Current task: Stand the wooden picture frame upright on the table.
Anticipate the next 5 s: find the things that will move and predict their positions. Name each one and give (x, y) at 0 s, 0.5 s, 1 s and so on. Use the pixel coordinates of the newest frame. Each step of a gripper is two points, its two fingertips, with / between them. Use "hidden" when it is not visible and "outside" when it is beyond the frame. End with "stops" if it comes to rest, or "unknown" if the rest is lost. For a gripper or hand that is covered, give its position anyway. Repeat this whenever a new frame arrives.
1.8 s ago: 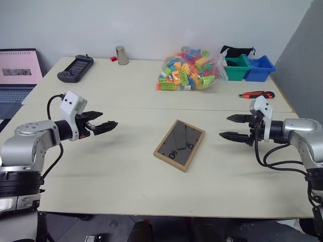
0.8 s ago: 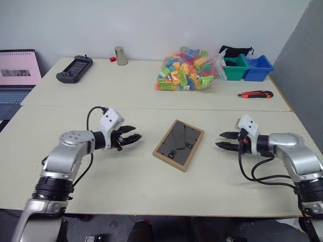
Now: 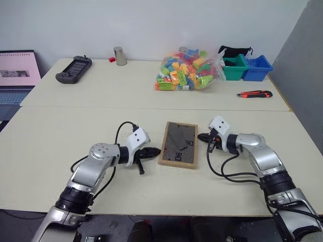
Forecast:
wooden picture frame: (179, 145) (181, 147) (177, 147) (175, 147) (165, 148) (159, 148) (159, 148) (159, 148) (154, 149) (153, 148) (154, 145)
left gripper: (159, 150)/(161, 152) (158, 151)/(159, 153) (157, 142)/(159, 144) (151, 142)/(153, 144) (136, 144)/(138, 145) (132, 146)/(134, 146) (137, 149)/(141, 148) (143, 151)/(148, 149) (147, 152)/(152, 149) (149, 151)/(154, 147) (150, 149)/(154, 145)
right gripper: (198, 136)/(197, 137) (198, 135)/(197, 137) (195, 145)/(194, 147) (193, 145)/(192, 146) (184, 144)/(183, 146) (179, 144)/(177, 145) (178, 143)/(177, 144) (178, 141)/(177, 142) (172, 140)/(171, 142) (172, 140)/(170, 141) (175, 139)/(174, 140)

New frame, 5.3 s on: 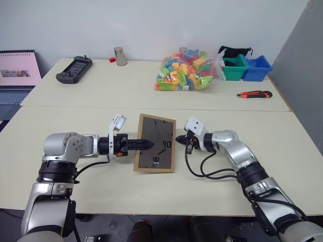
wooden picture frame: (155, 144) (154, 145) (156, 147) (159, 146) (160, 147) (160, 141) (154, 130) (153, 123) (157, 122) (159, 123) (161, 123)
left gripper: (151, 147)/(154, 144) (151, 148)/(154, 145) (153, 149)/(156, 147) (157, 148)/(160, 146) (158, 155)/(161, 153) (155, 151)/(158, 148) (150, 141)/(153, 139) (149, 135)/(152, 133) (152, 135)/(155, 133) (154, 136)/(156, 134) (155, 136)/(158, 134)
right gripper: (177, 138)/(176, 140) (176, 138)/(175, 140) (176, 138)/(175, 140) (175, 138)/(174, 139) (175, 137)/(174, 139) (177, 135)/(176, 137) (181, 124)/(180, 128) (176, 108)/(175, 119) (160, 104)/(157, 121) (159, 108)/(158, 128) (165, 113)/(166, 133)

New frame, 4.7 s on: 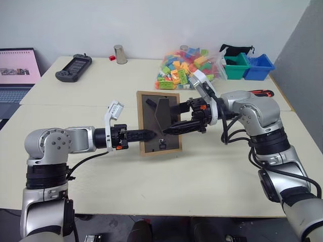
wooden picture frame: (160, 123) (161, 123) (162, 123) (159, 120) (159, 120) (162, 122) (166, 126) (167, 125) (168, 123) (168, 121) (164, 122)
left gripper: (154, 136)/(156, 134) (156, 136)/(158, 134) (156, 136)/(159, 134) (154, 133)/(156, 131) (153, 132)/(156, 130) (154, 133)/(157, 131) (157, 137)/(160, 134) (157, 137)/(161, 133) (157, 138)/(163, 132) (152, 139)/(158, 134) (135, 123)/(142, 128)
right gripper: (160, 111)/(163, 132) (168, 114)/(169, 133) (171, 114)/(172, 132) (187, 108)/(187, 127) (192, 104)/(191, 122) (184, 103)/(184, 119) (175, 104)/(176, 117) (172, 106)/(174, 115) (170, 108)/(171, 112) (170, 108)/(171, 112) (170, 110)/(171, 114)

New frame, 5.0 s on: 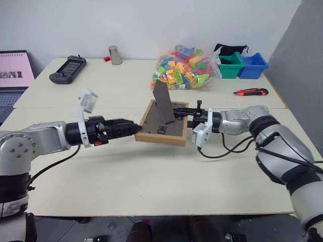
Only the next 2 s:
wooden picture frame: (164, 122) (155, 98) (144, 108) (148, 110) (152, 111)
left gripper: (135, 123)/(142, 128) (106, 112)/(121, 124) (107, 122)/(125, 130) stops
right gripper: (170, 110)/(171, 114) (161, 109)/(158, 111) (146, 118)/(143, 120) (153, 119)/(146, 125) (159, 120)/(148, 130)

